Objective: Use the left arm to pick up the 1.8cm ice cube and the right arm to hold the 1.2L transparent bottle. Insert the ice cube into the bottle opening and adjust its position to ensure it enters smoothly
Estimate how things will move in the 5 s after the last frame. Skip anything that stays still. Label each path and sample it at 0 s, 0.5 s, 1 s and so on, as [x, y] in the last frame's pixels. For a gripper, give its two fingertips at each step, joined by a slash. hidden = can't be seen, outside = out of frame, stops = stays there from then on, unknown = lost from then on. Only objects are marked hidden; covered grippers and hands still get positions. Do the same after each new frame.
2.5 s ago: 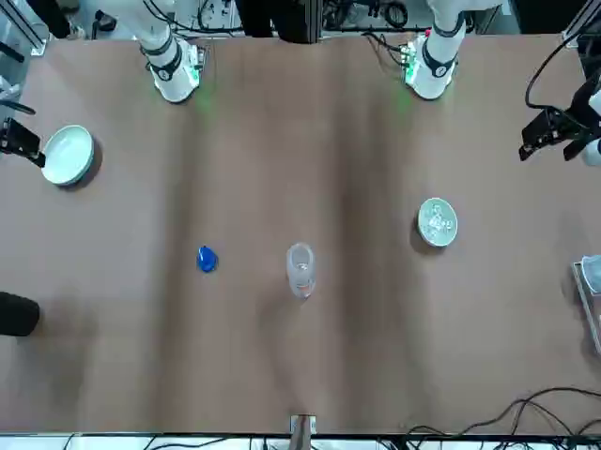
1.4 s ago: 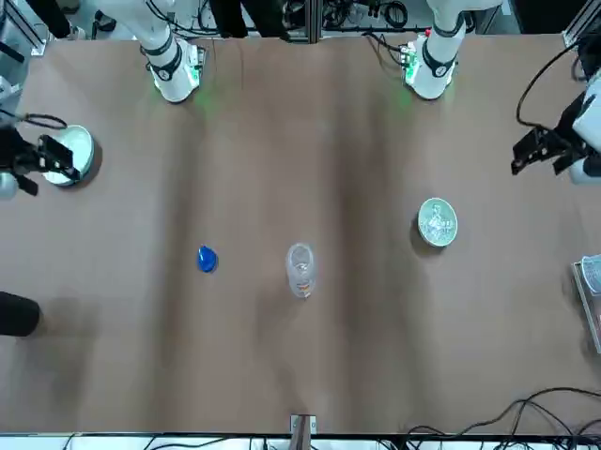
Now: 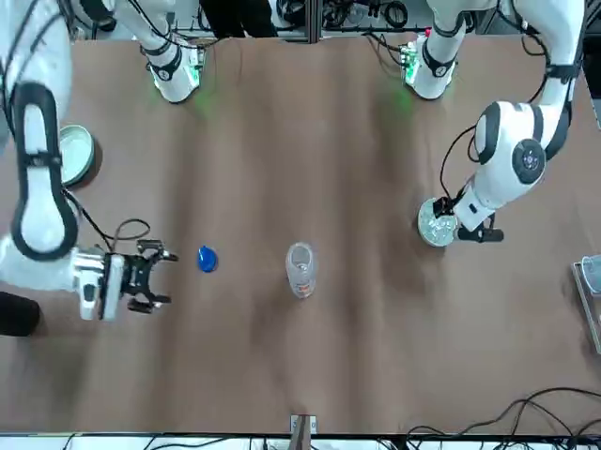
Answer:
small clear ice cube: [434, 223] [434, 223] hidden hidden hidden hidden [436, 228] [435, 226] [434, 223] [427, 223] [390, 231]
left black gripper: [177, 258]/[170, 300] [215, 259]/[214, 302] [248, 258]/[247, 298] [270, 256]/[267, 295] [280, 257]/[277, 296] [286, 257]/[284, 295] [287, 255]/[286, 293] [289, 252]/[289, 291] [291, 249]/[292, 289] stops
right black gripper: [435, 212]/[438, 217] [428, 218]/[432, 224] [424, 220]/[427, 226] [424, 221]/[427, 228] [426, 223]/[429, 230] [429, 225]/[432, 230] [432, 226]/[437, 230] [432, 224]/[438, 227] [430, 222]/[437, 225] [423, 222]/[430, 224] [387, 231]/[394, 231]

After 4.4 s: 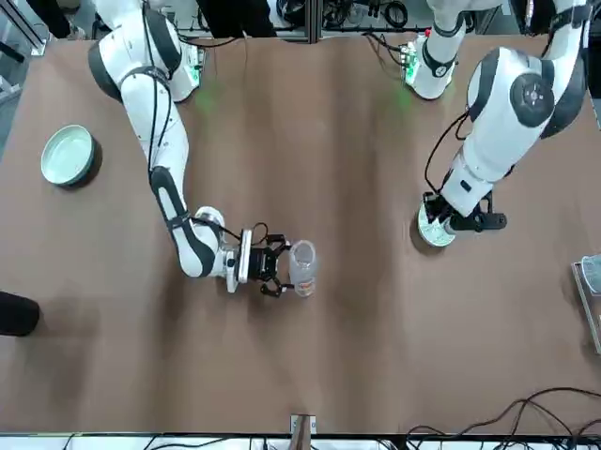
small clear ice cube: [433, 221] [399, 229] [358, 242] [329, 264] [305, 263] [299, 261] [297, 257] [297, 257] hidden hidden hidden
left black gripper: [292, 247]/[295, 287] [292, 247]/[295, 287] [292, 247]/[294, 287] [291, 247]/[294, 288] [291, 247]/[294, 288] [291, 247]/[294, 288] [291, 247]/[294, 288] [291, 247]/[294, 288] [291, 247]/[294, 288] [286, 259]/[283, 297] [276, 262]/[272, 301]
right black gripper: [429, 220]/[437, 222] [395, 229]/[403, 229] [355, 242]/[362, 241] [326, 265]/[333, 264] [302, 262]/[308, 265] [296, 259]/[301, 262] [294, 255]/[300, 259] [294, 255]/[300, 259] [290, 254]/[301, 258] [291, 242]/[300, 248] [335, 214]/[344, 221]

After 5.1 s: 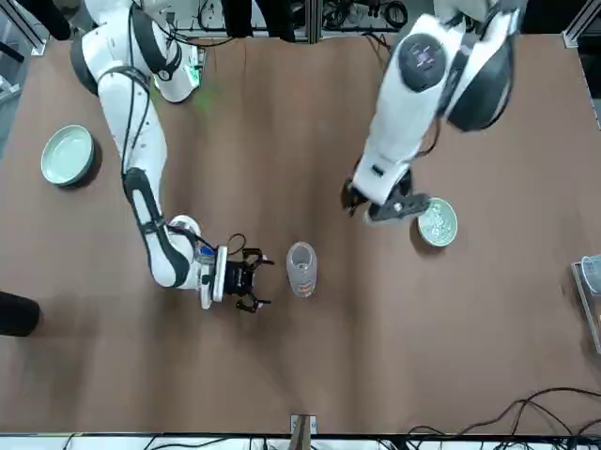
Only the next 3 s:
left black gripper: [274, 262]/[270, 302] [248, 266]/[244, 307] [197, 249]/[186, 288] [140, 228]/[119, 264] [105, 210]/[88, 239] [76, 193]/[66, 212] [46, 176]/[43, 186]
right black gripper: [344, 208]/[352, 216] [406, 181]/[412, 190] [456, 164]/[461, 173] [503, 149]/[506, 158] [514, 152]/[517, 161] [516, 159]/[519, 168] [518, 167]/[521, 175]

